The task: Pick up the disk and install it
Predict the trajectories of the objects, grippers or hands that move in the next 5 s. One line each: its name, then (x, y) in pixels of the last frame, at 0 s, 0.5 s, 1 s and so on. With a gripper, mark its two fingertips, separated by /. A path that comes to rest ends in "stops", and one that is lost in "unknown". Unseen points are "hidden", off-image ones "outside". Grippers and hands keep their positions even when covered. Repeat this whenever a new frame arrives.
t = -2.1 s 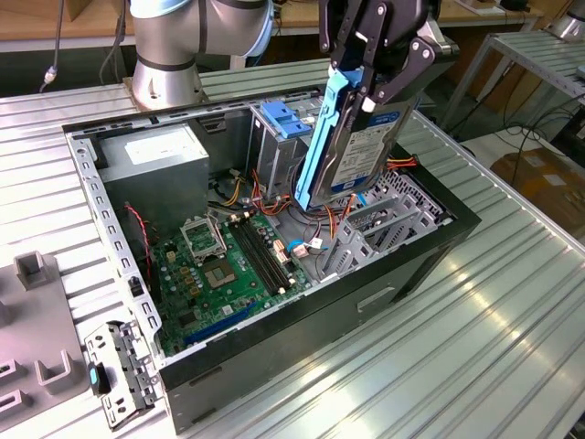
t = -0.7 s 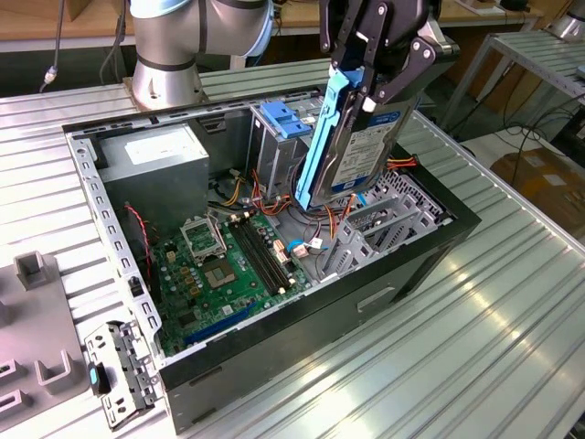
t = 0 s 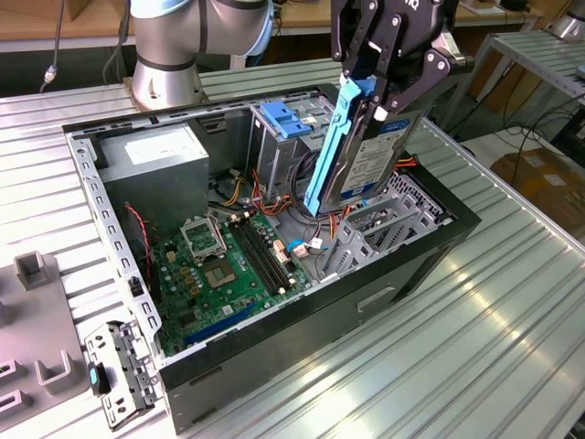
hard disk in blue caddy: (369, 142) (381, 141) (388, 140) (388, 140) (389, 141) (393, 145) (399, 149) (404, 154) (405, 158) (405, 162) (406, 166)
gripper: (356, 116)/(374, 134) (371, 115)/(389, 132) (374, 115)/(391, 131) (374, 115)/(392, 131) (374, 115)/(392, 132) (378, 118)/(396, 134) (385, 123)/(402, 139) (392, 125)/(409, 141) (394, 130)/(411, 145) (394, 135)/(411, 150) (394, 137)/(411, 153)

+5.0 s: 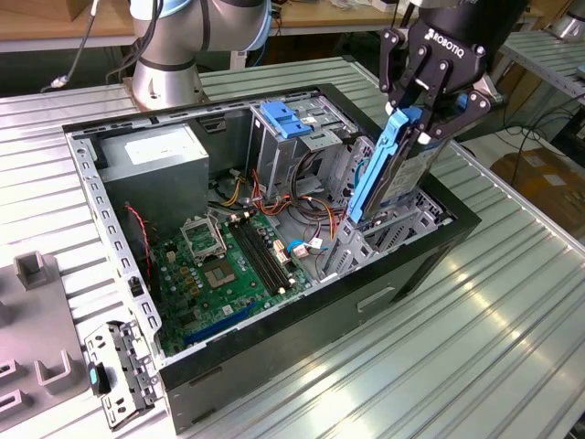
hard disk in blue caddy: (406, 166) (406, 168) (406, 170) (405, 172) (404, 175) (404, 176) (404, 176) (404, 176) (402, 180) (399, 186) (395, 193)
gripper: (394, 137)/(411, 153) (395, 140)/(412, 155) (395, 142)/(412, 158) (394, 143)/(411, 159) (393, 146)/(410, 162) (393, 147)/(410, 163) (393, 147)/(410, 163) (393, 147)/(410, 163) (392, 150)/(408, 166) (387, 158)/(403, 174) (383, 167)/(398, 182)

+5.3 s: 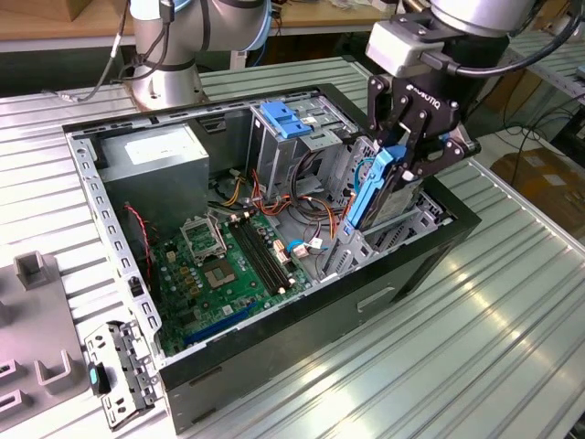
hard disk in blue caddy: (392, 197) (385, 210) (377, 223) (369, 236) stops
gripper: (380, 171)/(396, 187) (376, 180)/(391, 195) (374, 184)/(388, 199) (372, 182)/(391, 201) (372, 183)/(390, 202) (374, 192)/(383, 201) (378, 197)/(378, 198) (378, 198)/(378, 198) (378, 198)/(378, 198) (379, 197)/(379, 198) (387, 194)/(387, 194)

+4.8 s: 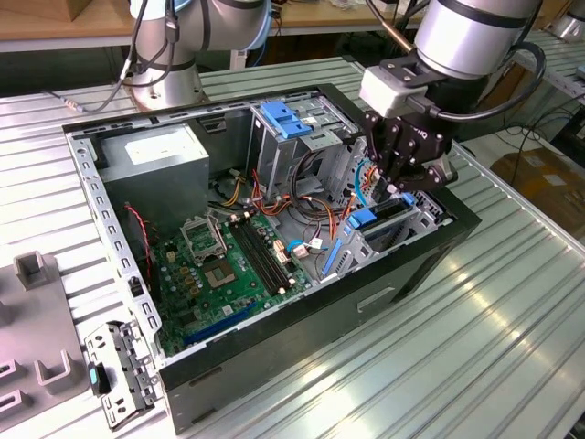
gripper: (383, 196)/(383, 196) (389, 193)/(390, 193) (391, 192)/(391, 192) (396, 190)/(396, 190) (397, 189)/(397, 190) (397, 189)/(397, 190) (397, 189)/(397, 190) (397, 189)/(398, 189) (399, 188)/(400, 188) (410, 183)/(410, 183) (414, 176)/(414, 176)

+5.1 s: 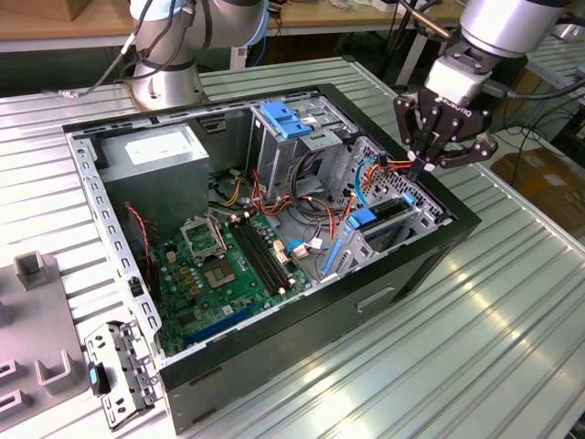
gripper: (414, 175)/(415, 175) (414, 173)/(415, 173) (414, 173)/(414, 173) (415, 171)/(415, 171) (417, 165)/(417, 165) (419, 161)/(419, 161) (422, 157)/(423, 157) (420, 154)/(428, 158) (416, 153)/(430, 159) stops

